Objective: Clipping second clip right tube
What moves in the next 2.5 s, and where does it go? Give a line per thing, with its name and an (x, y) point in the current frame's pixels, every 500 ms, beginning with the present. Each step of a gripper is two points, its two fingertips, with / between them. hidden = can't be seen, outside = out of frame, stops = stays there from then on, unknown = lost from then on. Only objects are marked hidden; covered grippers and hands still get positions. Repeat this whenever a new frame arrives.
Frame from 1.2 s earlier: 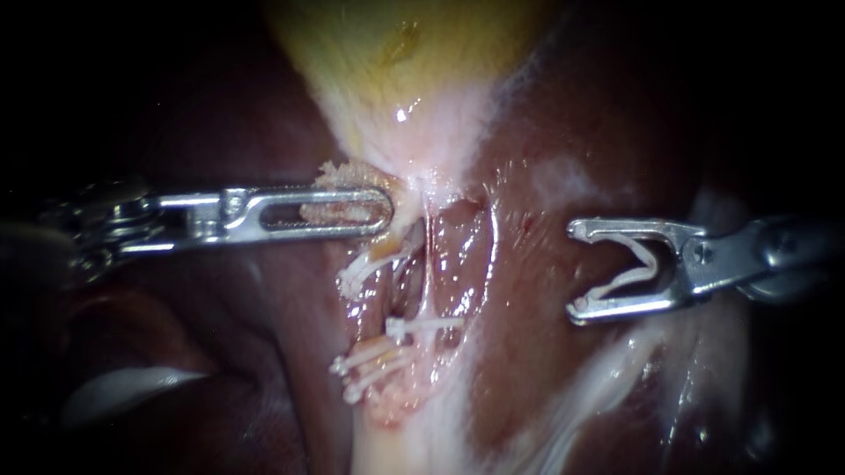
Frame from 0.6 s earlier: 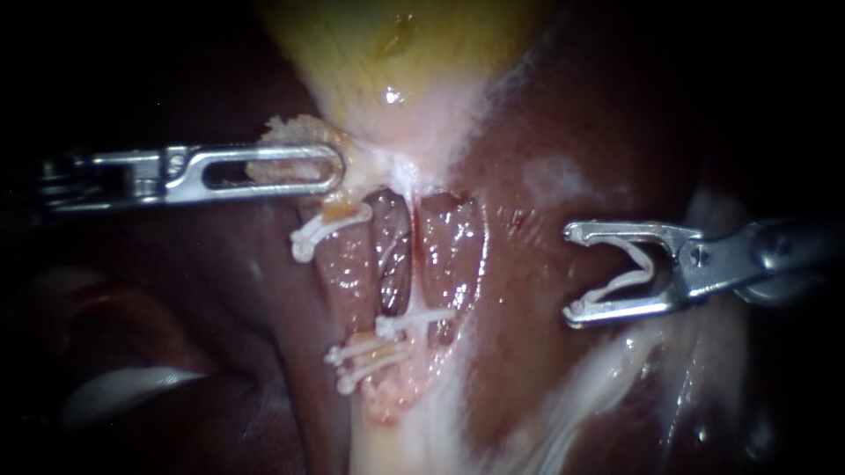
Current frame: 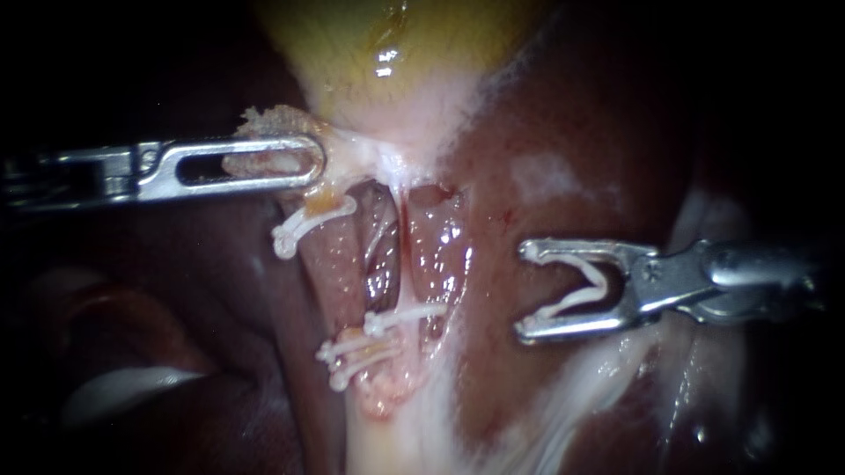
white surgical clip: (565, 288) (478, 286) (419, 301) (403, 317) (396, 331) (395, 336)
right gripper: (520, 249)/(516, 332) (438, 256)/(429, 327) (381, 273)/(370, 338) (363, 291)/(359, 356) (354, 309)/(358, 376) (347, 321)/(351, 369)

